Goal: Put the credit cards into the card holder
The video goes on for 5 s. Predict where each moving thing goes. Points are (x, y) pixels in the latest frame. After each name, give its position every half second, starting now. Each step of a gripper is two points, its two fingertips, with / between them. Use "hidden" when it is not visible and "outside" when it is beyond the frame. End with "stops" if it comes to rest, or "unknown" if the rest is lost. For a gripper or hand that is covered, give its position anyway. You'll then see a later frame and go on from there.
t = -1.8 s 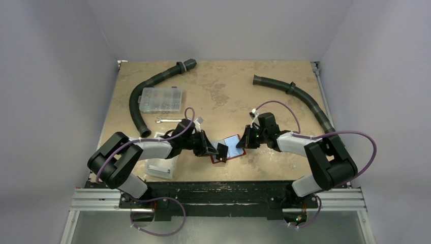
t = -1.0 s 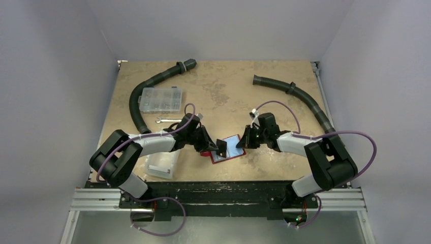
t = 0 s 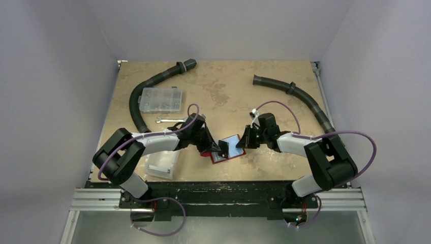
red card holder: (228, 149) (228, 149) (228, 149) (228, 150) (227, 149) (227, 148) (222, 152) stops
black credit card: (224, 149) (225, 147) (226, 147) (228, 147) (232, 146) (233, 146) (230, 152) stops
robot's left gripper: (219, 150)/(219, 149) (220, 148)/(221, 148) (222, 149)/(223, 148) (225, 150)/(225, 149) (228, 149)/(229, 149) (231, 149)/(232, 149) (221, 152)/(230, 150) (231, 148)/(232, 148) (223, 153)/(224, 153) stops
robot's right gripper: (237, 146)/(237, 146) (237, 146)/(237, 146) (237, 146)/(237, 146) (240, 142)/(243, 143) (242, 145)/(242, 145) (242, 145)/(242, 145) (242, 146)/(242, 146) (236, 148)/(239, 148) (233, 152)/(236, 153) stops

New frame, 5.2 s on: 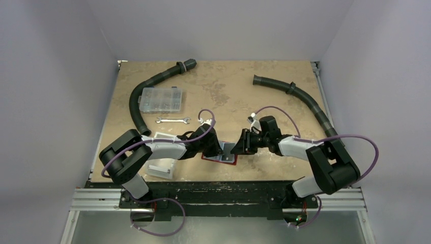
black credit card: (228, 153) (228, 153) (228, 153) (228, 153) (228, 153) (227, 152) (225, 150) (223, 149) stops
robot's left gripper: (223, 153)/(223, 153) (223, 153)/(223, 153) (222, 153)/(223, 153) (222, 153)/(223, 153) (222, 153)/(223, 153) (222, 153)/(223, 153) (221, 153)/(222, 153) (220, 151)/(222, 151) (215, 146)/(219, 145) (219, 146)/(221, 146) (218, 147)/(220, 146)
robot's right gripper: (231, 152)/(234, 153) (232, 153)/(236, 154) (231, 153)/(234, 154) (231, 155)/(235, 156) (231, 155)/(235, 156) (230, 156)/(234, 157) (228, 154)/(231, 155) (224, 151)/(228, 152) (222, 150)/(226, 151) (223, 150)/(227, 150) (223, 141)/(235, 142)

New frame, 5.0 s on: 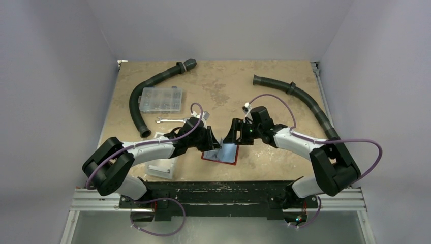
robot's left gripper: (218, 147)/(220, 146) (218, 147)/(220, 146) (203, 144)/(212, 142) (167, 147)/(183, 137) (151, 174)/(163, 158) (152, 178)/(161, 166) (155, 176)/(160, 169) (156, 174)/(159, 170) (158, 169)/(159, 168) (157, 168)/(158, 168) (158, 151)/(159, 151)
robot's right gripper: (224, 142)/(235, 143) (223, 139)/(235, 141) (232, 143)/(245, 143) (203, 134)/(215, 130) (205, 142)/(217, 137) stops

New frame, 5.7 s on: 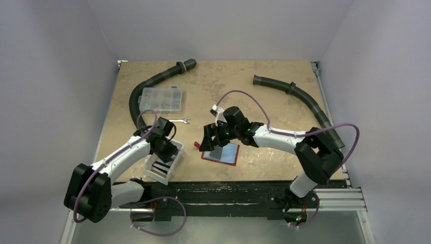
white card tray: (164, 160) (169, 154) (173, 148) (173, 146) (172, 147) (172, 147) (172, 147) (174, 144) (175, 141) (175, 140) (178, 138)
robot's left gripper: (172, 159)/(176, 155) (184, 143)/(188, 138) (175, 144)/(181, 137) (173, 150)/(178, 141) (174, 150)/(179, 143) (175, 144)/(179, 138) (176, 147)/(182, 137) (178, 141)/(183, 134) (178, 131)/(184, 124) (154, 124)/(169, 115) (163, 132)/(169, 130)
robot's right gripper: (200, 149)/(211, 144) (188, 143)/(198, 140) (191, 137)/(196, 137) (193, 136)/(193, 136) (193, 137)/(193, 137) (194, 139)/(195, 139) (194, 139)/(195, 139) (194, 140)/(195, 140) (195, 139)/(197, 139) (183, 140)/(195, 136) (182, 138)/(193, 130)

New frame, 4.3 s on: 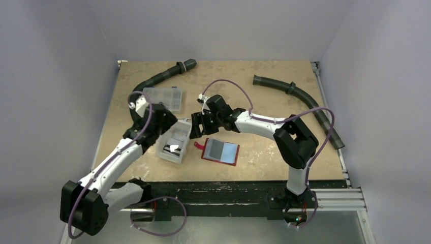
white card tray: (174, 141) (177, 139) (179, 137) (178, 134) (176, 133) (175, 135) (176, 138) (179, 139) (183, 141) (183, 139) (182, 135)
robot's left gripper: (162, 127)/(174, 117) (161, 133)/(172, 128) (166, 131)/(168, 130) (164, 127)/(167, 127) (164, 124)/(167, 124) (161, 126)/(164, 126) (165, 130)/(167, 130) (168, 132)/(170, 132) (165, 132)/(172, 132) (159, 131)/(169, 126) (168, 150)/(177, 139)
robot's right gripper: (190, 137)/(201, 134) (183, 142)/(195, 136) (176, 137)/(183, 127) (181, 148)/(182, 133) (174, 141)/(175, 124) (170, 142)/(174, 126) (176, 132)/(186, 122) (188, 122)/(197, 118) (193, 122)/(193, 122) (196, 123)/(196, 123) (199, 118)/(199, 119)

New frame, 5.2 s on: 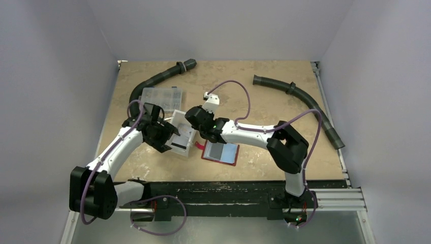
white card tray: (182, 133) (182, 133) (182, 134) (180, 134) (177, 132) (175, 132) (176, 135) (177, 138) (176, 140) stops
robot's left gripper: (171, 148)/(178, 135) (170, 151)/(176, 138) (170, 156)/(176, 143) (174, 151)/(179, 135) (173, 150)/(179, 134) (172, 147)/(178, 131) (170, 150)/(178, 134) (171, 147)/(175, 140) (169, 145)/(170, 143) (168, 151)/(169, 148) (166, 157)/(167, 155)
robot's right gripper: (197, 119)/(198, 119) (196, 121)/(197, 121) (193, 125)/(193, 125) (191, 126)/(192, 126) (189, 124)/(190, 124) (190, 122)/(190, 122) (189, 126)/(189, 126) (193, 126)/(193, 127) (190, 127)/(191, 127) stops

